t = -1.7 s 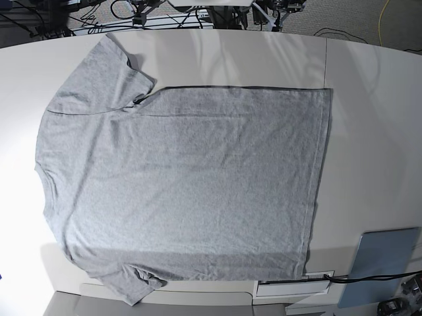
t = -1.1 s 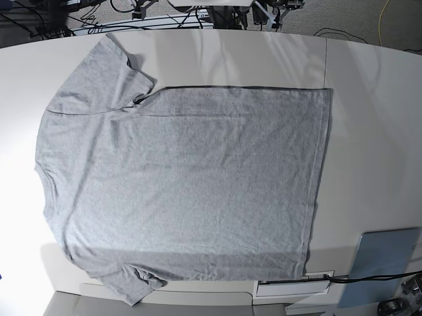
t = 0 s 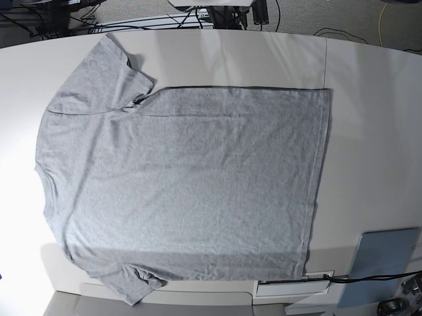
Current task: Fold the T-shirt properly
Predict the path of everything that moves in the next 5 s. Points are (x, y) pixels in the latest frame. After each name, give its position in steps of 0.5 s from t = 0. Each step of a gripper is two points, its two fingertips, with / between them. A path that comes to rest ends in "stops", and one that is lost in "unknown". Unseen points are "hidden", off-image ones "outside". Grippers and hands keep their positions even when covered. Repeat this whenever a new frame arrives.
robot's left gripper: outside (339, 36)/(327, 25) (333, 92)/(325, 78) (315, 101)/(307, 85) (319, 120)/(312, 105) (314, 109)/(311, 103) (313, 103)/(313, 102) (308, 105)/(308, 104) stops
robot's right gripper: outside outside (53, 34)/(48, 38) (56, 29)/(37, 44) (46, 34)/(28, 49) (44, 35)/(26, 50) (39, 50)/(29, 68) (52, 65)/(44, 83) (68, 58)/(62, 76) (78, 69)/(73, 87) (86, 77)/(80, 95)

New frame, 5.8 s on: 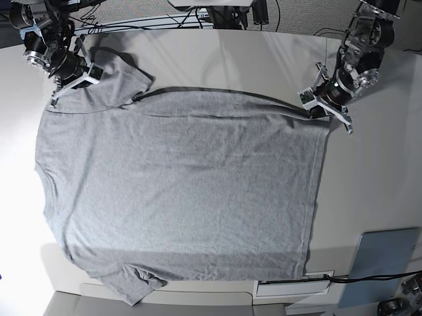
grey T-shirt: (178, 181) (184, 156) (187, 147) (187, 151) (191, 159) (193, 165) (194, 166) (194, 167) (194, 167) (194, 167) (194, 156)
robot's left gripper: (308, 106)/(307, 105) (322, 65)/(321, 64) (327, 35)/(327, 34) (330, 68)/(330, 67) (331, 100)/(330, 99) (326, 119)/(326, 118) (318, 132)/(317, 131) (319, 133)/(317, 132) (331, 141)/(320, 133) (306, 113)/(305, 112) (293, 112)/(292, 112)
robot's right gripper: (84, 80)/(83, 81) (68, 66)/(67, 67) (63, 42)/(62, 43) (51, 85)/(50, 86) (59, 116)/(58, 117) (67, 140)/(66, 142) (72, 155)/(71, 157) (72, 154)/(69, 159) (69, 149)/(58, 161) (65, 146)/(65, 146) (67, 121)/(67, 121)

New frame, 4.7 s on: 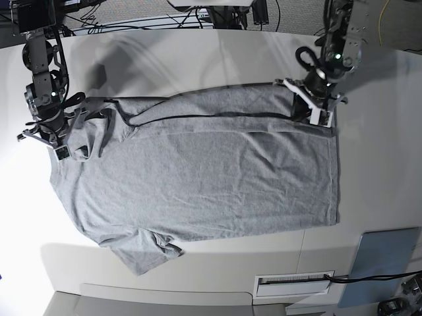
grey T-shirt: (194, 167) (193, 148) (191, 128) (186, 116) stops
robot's left gripper: (295, 122)/(294, 122) (294, 99)/(293, 99) (292, 61)/(291, 61) (291, 59)/(291, 58) (305, 82)/(304, 81) (338, 144)/(321, 139) (351, 187)/(337, 189) (341, 179)/(328, 180) (321, 179)/(319, 179) stops
robot's right gripper: (61, 137)/(60, 137) (67, 110)/(67, 110) (61, 72)/(61, 72) (56, 47)/(56, 48) (56, 67)/(56, 67) (57, 107)/(40, 115) (60, 123)/(42, 130) (59, 122)/(41, 129) (54, 134)/(36, 141) (62, 184)/(40, 189) (86, 201)/(67, 205)

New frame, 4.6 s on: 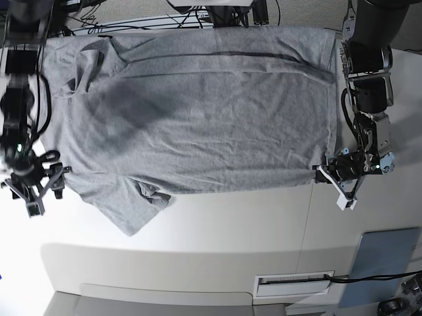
grey T-shirt: (185, 114) (185, 114) (185, 114) (185, 116) (183, 114) (184, 104) (188, 88) (189, 84) (191, 84) (194, 84) (195, 84)
robot's left gripper: (320, 178)/(318, 178) (320, 177)/(319, 177) (320, 177)/(319, 177) (324, 181)/(323, 181) (326, 186)/(325, 186) (337, 159)/(336, 159) (342, 115)/(340, 115) (342, 100)/(340, 99) (346, 99)/(341, 98) (360, 112)/(343, 109) (340, 93)/(327, 92)
robot's right gripper: (62, 190)/(41, 194) (88, 198)/(70, 202) (91, 179)/(80, 181) (81, 183)/(80, 184) (51, 192)/(50, 193) (39, 154)/(37, 154) (44, 102)/(42, 102) (43, 80)/(42, 80) (45, 74)/(34, 77) stops

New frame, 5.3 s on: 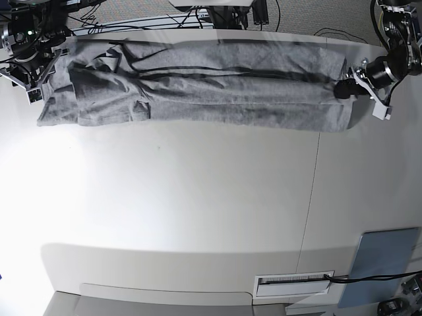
grey T-shirt: (195, 84) (196, 84) (204, 83) (211, 83) (197, 83) (179, 82) (169, 82) stops
robot's left gripper: (340, 99)/(337, 99) (343, 98)/(338, 98) (336, 98)/(333, 98) (351, 104)/(348, 103) (292, 100)/(289, 99) (231, 92)/(228, 91) (209, 101)/(205, 99) (180, 102)/(167, 92) (209, 117)/(196, 108) (236, 125)/(224, 117) (229, 122)/(218, 114)
robot's right gripper: (46, 75)/(33, 79) (45, 74)/(33, 78) (45, 74)/(33, 78) (45, 74)/(33, 78) (46, 75)/(33, 79) (45, 75)/(33, 78) (45, 74)/(33, 78) (45, 74)/(33, 78) (45, 74)/(33, 78) (59, 79)/(37, 86) (57, 79)/(37, 81)

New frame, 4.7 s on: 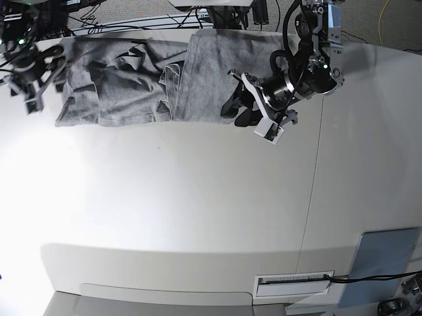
grey T-shirt: (168, 80) (168, 80) (168, 80) (168, 80) (168, 80) (169, 79) (127, 85) (147, 86) (166, 88) (180, 89) (190, 90)
robot's left gripper: (236, 125)/(223, 117) (220, 119)/(209, 110) (222, 120)/(211, 110) (222, 120)/(211, 110) (226, 119)/(214, 110) (226, 119)/(215, 110) (232, 117)/(220, 108) (238, 106)/(226, 98) (238, 106)/(227, 98) (239, 105)/(227, 97) (251, 111)/(239, 104)
robot's right gripper: (62, 85)/(39, 90) (68, 79)/(51, 80) (72, 80)/(59, 80) (78, 88)/(68, 86) (99, 84)/(89, 84) (96, 78)/(95, 78) (48, 101)/(47, 101) (94, 100)/(92, 101) (161, 94)/(159, 95) (217, 83)/(215, 84) (222, 81)/(215, 86)

